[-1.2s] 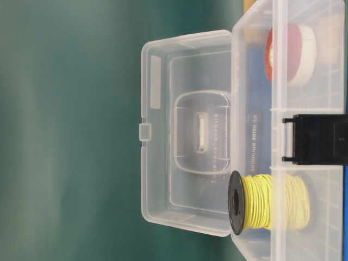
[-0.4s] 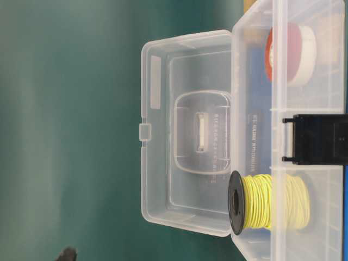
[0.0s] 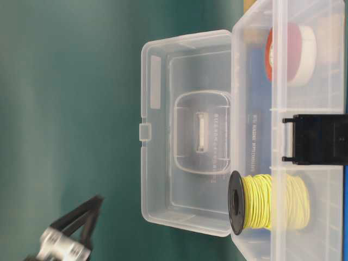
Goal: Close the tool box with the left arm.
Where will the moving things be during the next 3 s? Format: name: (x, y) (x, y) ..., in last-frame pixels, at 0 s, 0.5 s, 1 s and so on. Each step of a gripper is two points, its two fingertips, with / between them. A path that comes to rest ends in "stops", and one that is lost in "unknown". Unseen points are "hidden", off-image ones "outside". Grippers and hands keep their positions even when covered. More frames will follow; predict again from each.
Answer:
clear plastic toolbox lid: (186, 133) (186, 133) (186, 133) (178, 133) (172, 133) (204, 133) (228, 133)
black robot gripper: (100, 196)/(103, 198) (140, 164)/(142, 167) (159, 168)/(160, 171) (135, 166)/(137, 169) (131, 186)/(133, 192) (110, 230)/(112, 236) outside

